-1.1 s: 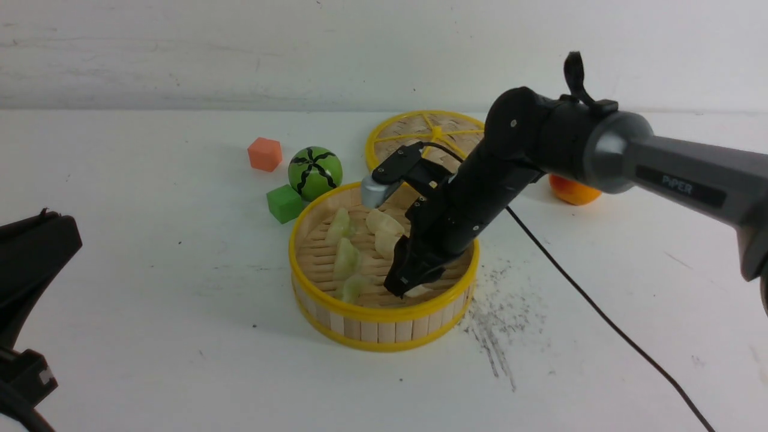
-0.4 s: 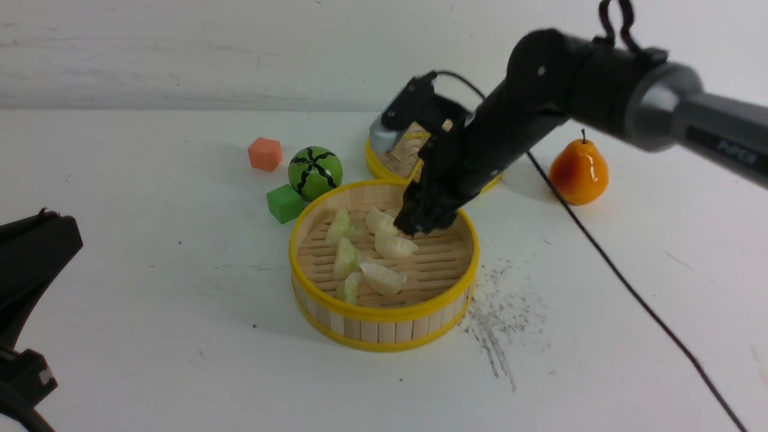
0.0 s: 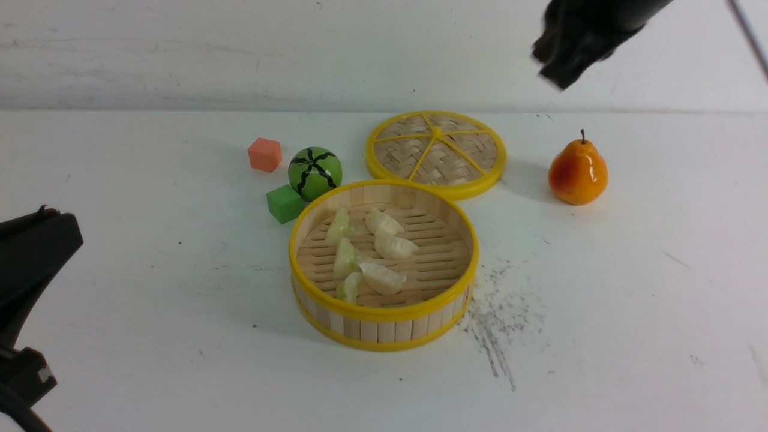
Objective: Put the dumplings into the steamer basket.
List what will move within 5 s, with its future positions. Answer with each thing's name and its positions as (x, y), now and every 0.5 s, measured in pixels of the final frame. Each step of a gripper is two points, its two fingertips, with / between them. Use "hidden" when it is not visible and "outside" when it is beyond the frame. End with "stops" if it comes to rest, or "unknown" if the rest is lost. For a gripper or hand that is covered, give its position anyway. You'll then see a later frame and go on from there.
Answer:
robot's left gripper: (65, 221)/(74, 225) (8, 208)/(20, 211) outside/(6, 237) outside/(7, 237) outside/(9, 237) outside/(10, 238) outside/(11, 239) outside/(12, 239) (7, 293)/(30, 300) (16, 426)/(38, 427) outside
robot's right gripper: (547, 52)/(549, 50) outside outside (751, 370)/(753, 368) (767, 383)/outside outside outside stops

